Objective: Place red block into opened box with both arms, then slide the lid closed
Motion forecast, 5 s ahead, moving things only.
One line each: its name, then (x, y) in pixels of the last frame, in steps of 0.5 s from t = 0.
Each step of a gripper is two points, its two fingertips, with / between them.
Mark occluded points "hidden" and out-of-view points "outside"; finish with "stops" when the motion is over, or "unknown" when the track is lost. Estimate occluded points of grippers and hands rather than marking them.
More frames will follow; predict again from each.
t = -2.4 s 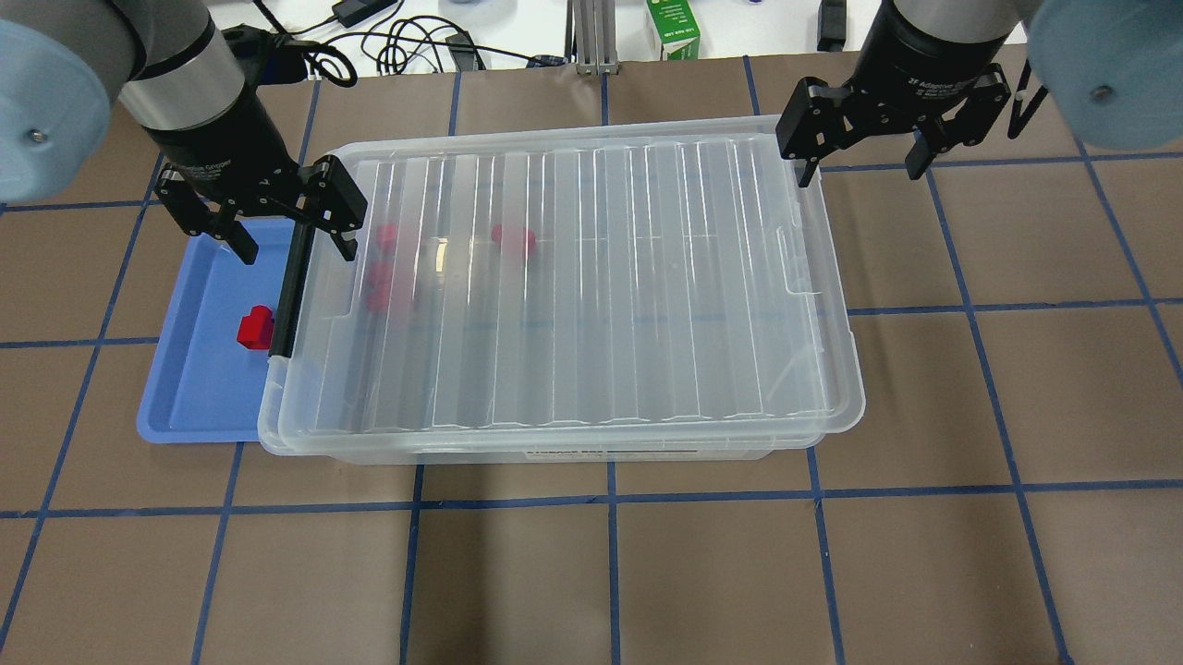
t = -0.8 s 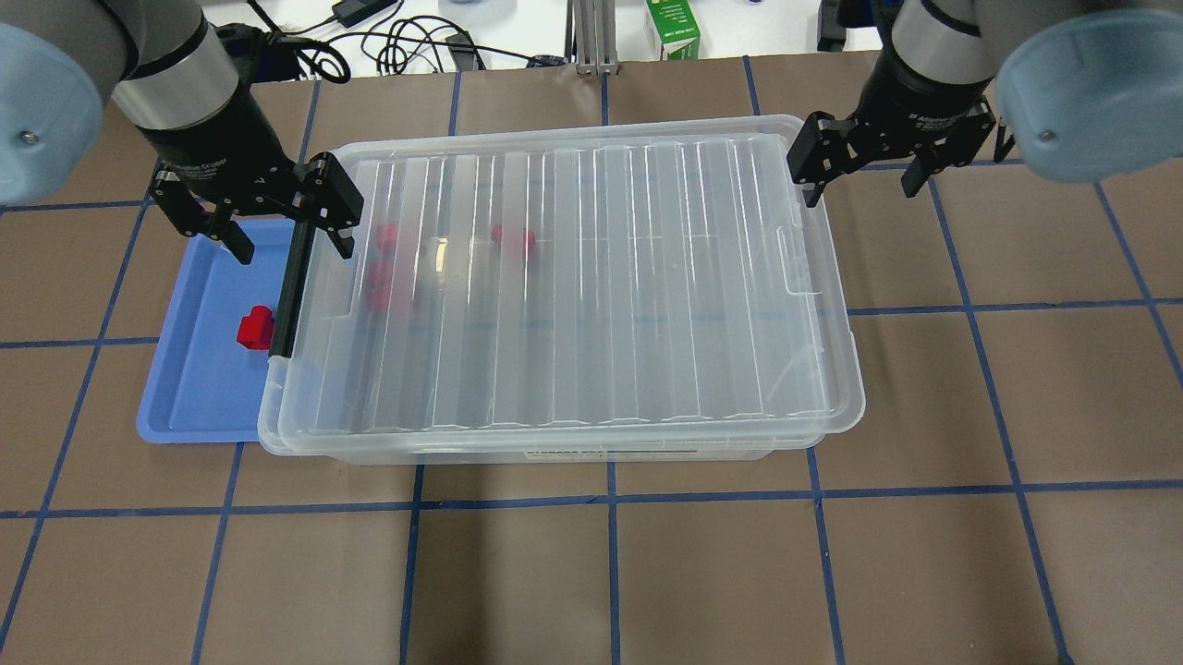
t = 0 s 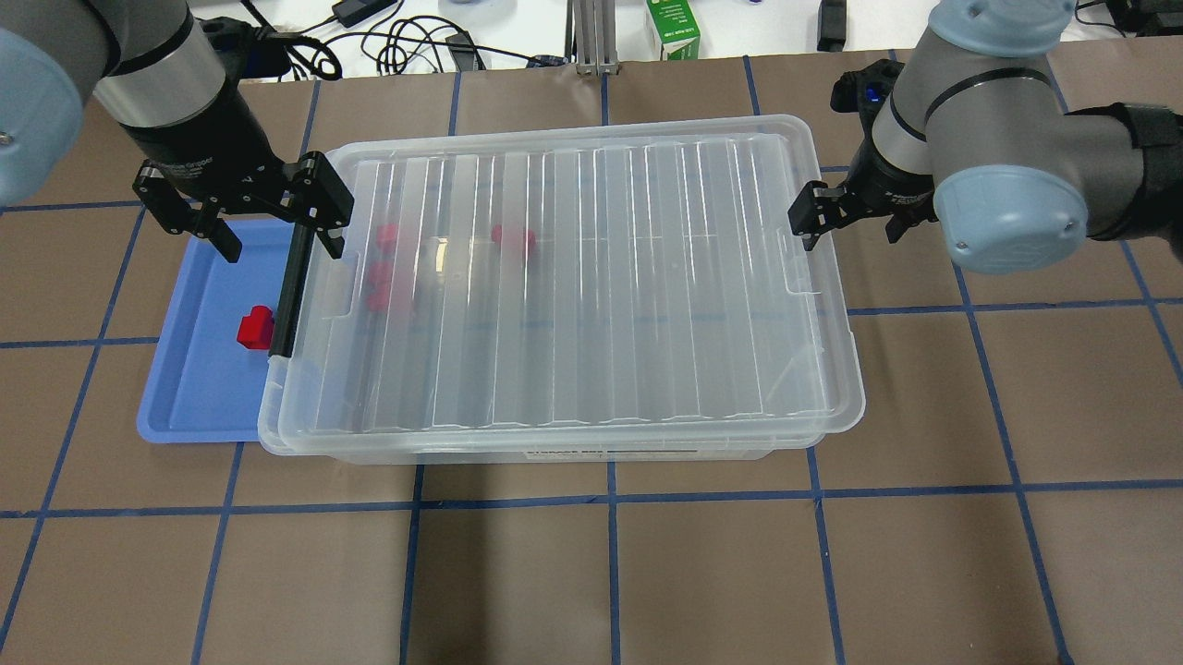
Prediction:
clear plastic lid: (569, 277) (600, 278) (632, 279) (677, 279) (711, 279) (729, 279) (757, 279) (773, 279) stops
red block: (255, 329) (255, 329) (255, 329) (255, 329) (255, 329) (255, 329) (255, 329) (255, 329) (255, 329) (255, 329) (216, 276)
robot's left gripper: (243, 256)/(336, 251) (246, 251)/(338, 246) (185, 246)/(274, 237) (118, 257)/(199, 252) (136, 275)/(208, 273) (168, 302)/(234, 301) (196, 323)/(257, 320) (213, 334)/(271, 331) (226, 342)/(276, 339) (241, 339)/(263, 338) (211, 294)/(235, 293)
robot's right gripper: (811, 241)/(888, 234) (829, 241)/(906, 234) (878, 237)/(955, 229) (926, 236)/(1003, 225) (958, 237)/(1035, 223) (977, 238)/(1054, 222) (1008, 242)/(1086, 225) (1025, 246)/(1105, 228) (1027, 246)/(1107, 228) (1034, 237)/(1117, 219) (1078, 207)/(1175, 189)

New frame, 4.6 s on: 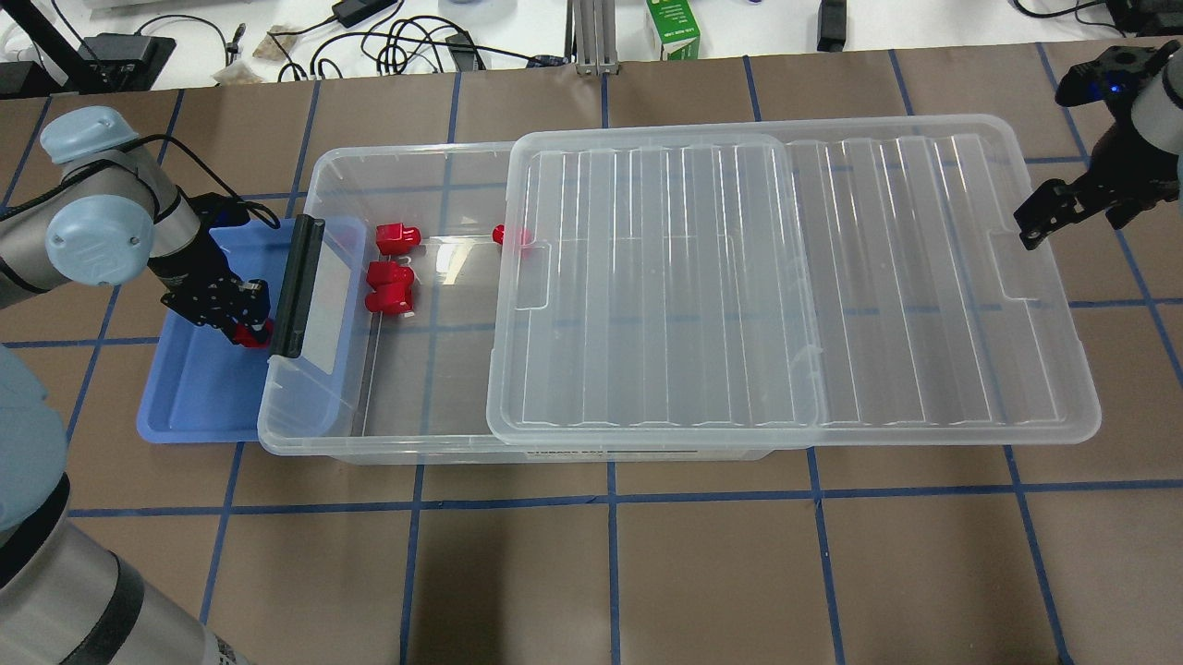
red block: (255, 329) (210, 267) (168, 204) (285, 186) (366, 235) (391, 279) (411, 301) (423, 310) (435, 319) (446, 327) (446, 327)
robot's left gripper: (239, 336)/(261, 335) (204, 284)/(227, 283) (157, 208)/(184, 206) (273, 195)/(303, 191) (356, 249)/(385, 246) (383, 289)/(410, 287) (407, 315)/(432, 312) (425, 329)/(449, 327) (431, 335)/(454, 333) (421, 337)/(458, 334) (390, 297)/(455, 292)
robot's right gripper: (1037, 236)/(1121, 218) (1090, 198)/outside (1143, 163)/outside (1041, 150)/(1158, 143) (870, 148)/(975, 145) (841, 150)/(944, 148) (841, 149)/(943, 147) (841, 149)/(943, 147) (842, 150)/(944, 146) (844, 149)/(947, 145) (865, 144)/(969, 141)

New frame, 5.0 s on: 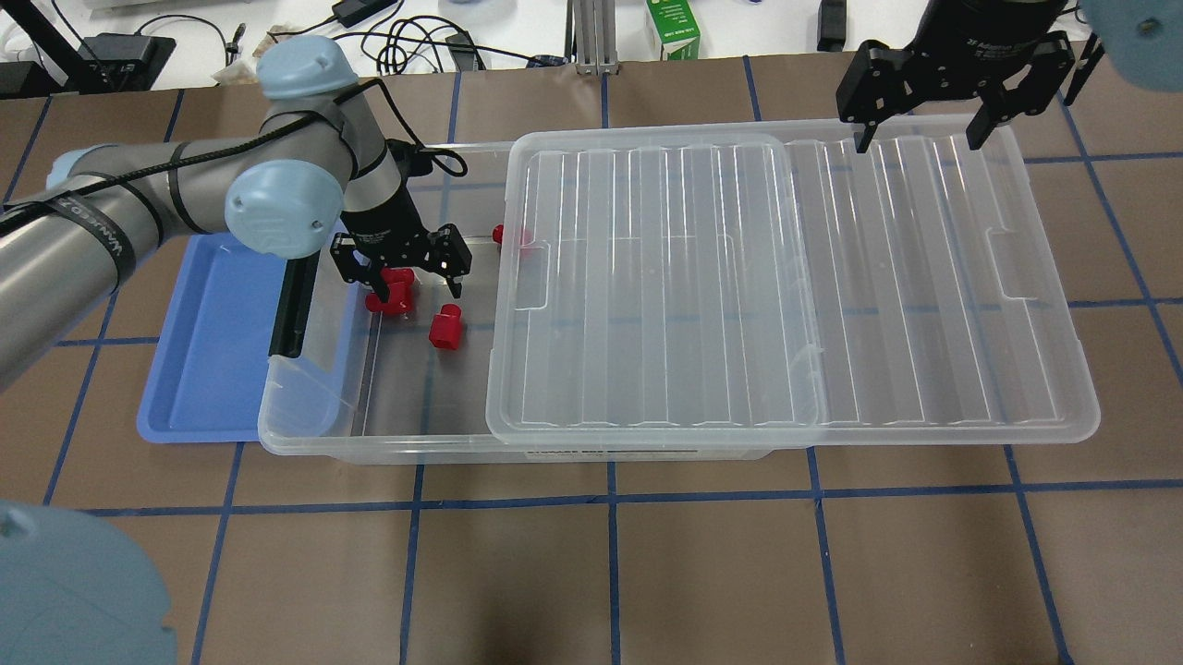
clear plastic lid: (776, 279) (776, 279) (776, 279) (776, 279) (776, 279) (776, 279) (748, 277) (695, 277) (636, 279) (589, 279) (567, 277)
robot's left gripper: (391, 300)/(456, 294) (332, 217)/(410, 212) (290, 215)/(379, 210) (286, 239)/(378, 234) (287, 276)/(379, 271) (275, 282)/(369, 277) (261, 278)/(356, 273) (222, 273)/(318, 264) (223, 273)/(318, 265) (231, 274)/(325, 265) (236, 275)/(330, 268)
robot's right gripper: (864, 144)/(967, 141) (953, 135)/(1059, 125) (1129, 149)/outside (1138, 226)/outside (1087, 269)/(1171, 259) (1067, 280)/(1149, 273) (1036, 275)/(1115, 269) (985, 267)/(1064, 265) (917, 264)/(996, 263) (866, 260)/(944, 256) (842, 259)/(919, 253)

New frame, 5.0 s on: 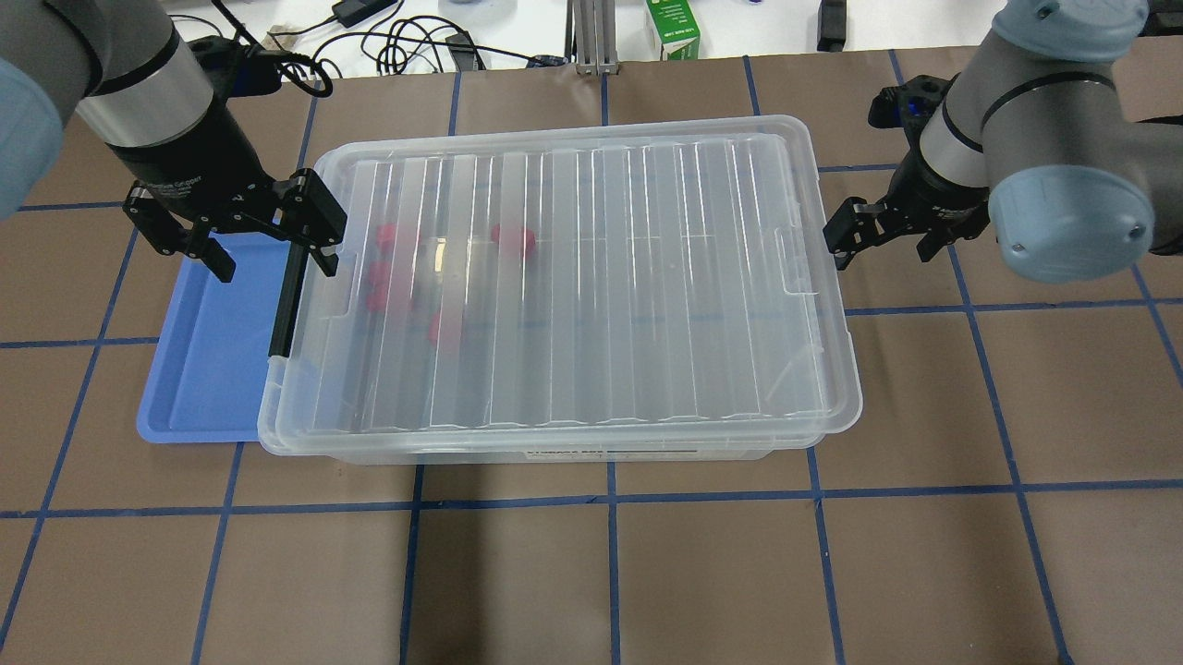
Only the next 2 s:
robot's right gripper: (842, 260)/(919, 253) (859, 221)/(942, 213) (899, 188)/(998, 180) (833, 194)/(938, 196) (805, 187)/(907, 188)

